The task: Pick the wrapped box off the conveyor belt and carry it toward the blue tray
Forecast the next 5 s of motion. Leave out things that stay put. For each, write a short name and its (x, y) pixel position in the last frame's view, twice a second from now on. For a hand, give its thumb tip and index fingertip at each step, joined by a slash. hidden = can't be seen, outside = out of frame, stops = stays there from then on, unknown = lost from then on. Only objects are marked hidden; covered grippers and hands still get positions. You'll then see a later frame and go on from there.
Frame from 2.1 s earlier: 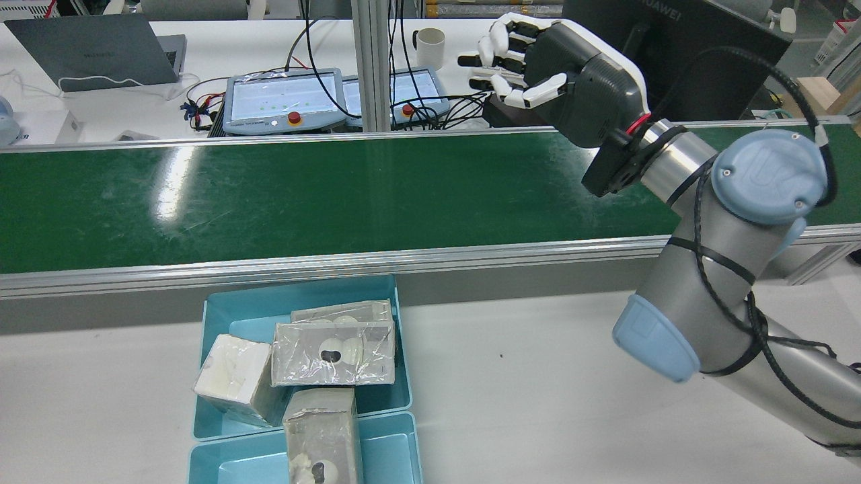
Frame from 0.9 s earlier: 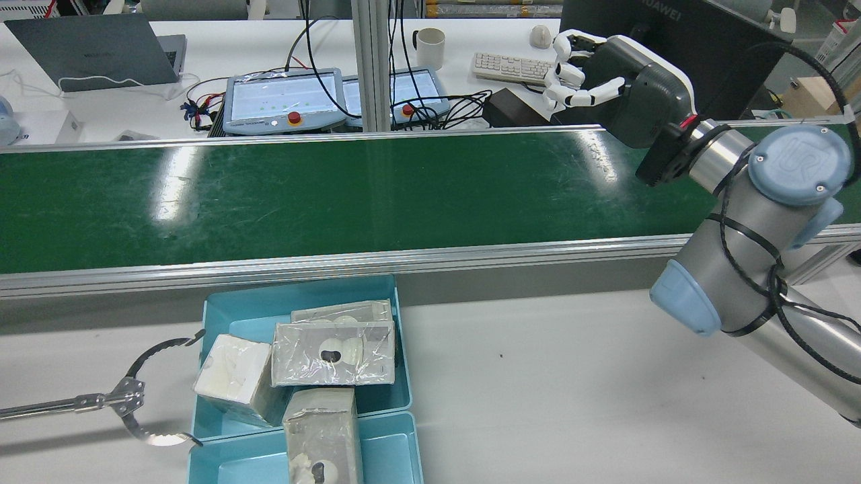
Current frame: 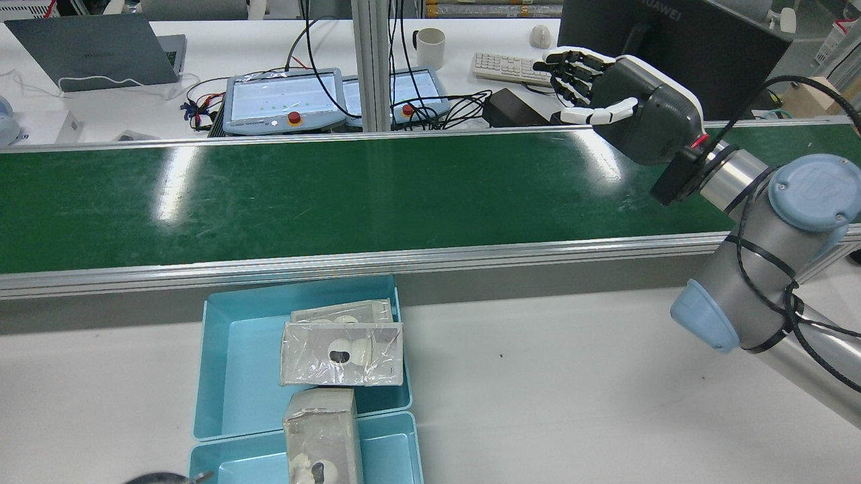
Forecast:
tall wrapped white box: hidden hidden hidden hidden (0, 185) (4, 179) (11, 173) (18, 169) (32, 166) (49, 165) (66, 164)
wrapped box with barcode: (342, 354) (342, 353) (343, 353) (343, 352) (345, 348) (324, 357) (227, 368) (220, 458) (235, 471) stops
five-fingered robot hand: (556, 117)/(534, 66) (553, 118)/(530, 67) (550, 120)/(526, 68) (548, 121)/(522, 69) (540, 111)/(509, 62) (535, 108)/(506, 63) (545, 114)/(515, 67) (559, 115)/(529, 63) (560, 115)/(532, 59) (560, 114)/(530, 54) (560, 113)/(530, 50)

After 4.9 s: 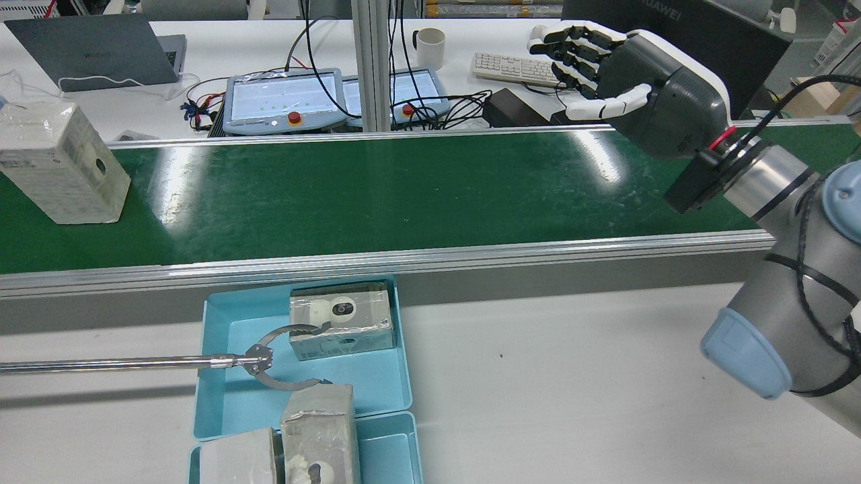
tall wrapped white box: (63, 164) (82, 163) (102, 162) (125, 161) (148, 160) (170, 159) (193, 158) (214, 157) (235, 155) (257, 154) (278, 154)
wrapped box with black spot: (342, 321) (342, 321) (343, 322) (346, 323) (344, 327) (337, 332) (257, 363) hidden hidden hidden hidden
five-fingered robot hand: (560, 113)/(529, 50) (564, 114)/(535, 51) (577, 110)/(549, 50) (597, 109)/(569, 56) (603, 121)/(575, 73) (603, 125)/(574, 80) (601, 109)/(577, 66) (582, 86)/(558, 38) (538, 94)/(514, 45) (491, 114)/(472, 62) (445, 126)/(435, 64)

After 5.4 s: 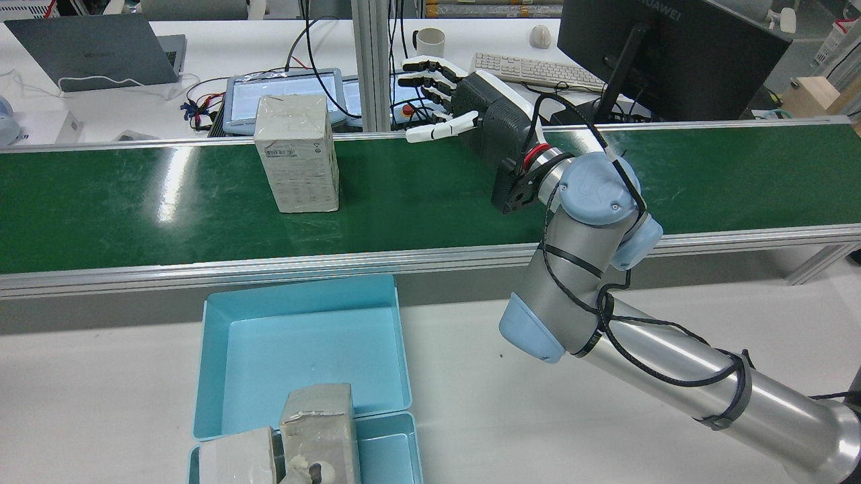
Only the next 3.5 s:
tall wrapped white box: (297, 153) (318, 152) (340, 151) (359, 150) (378, 150) (397, 149) (397, 169) (382, 205)
grey taped box: (320, 445) (316, 445) (311, 445) (259, 451) (172, 461) (85, 470) hidden hidden
blue plastic tray: (305, 473) (295, 474) (284, 475) (240, 477) (172, 479) (104, 482) hidden hidden
five-fingered robot hand: (406, 136)/(402, 66) (405, 145)/(401, 76) (403, 154)/(399, 87) (401, 158)/(397, 92) (398, 159)/(395, 94) (395, 161)/(392, 95) (387, 183)/(387, 107) (375, 221)/(379, 127)

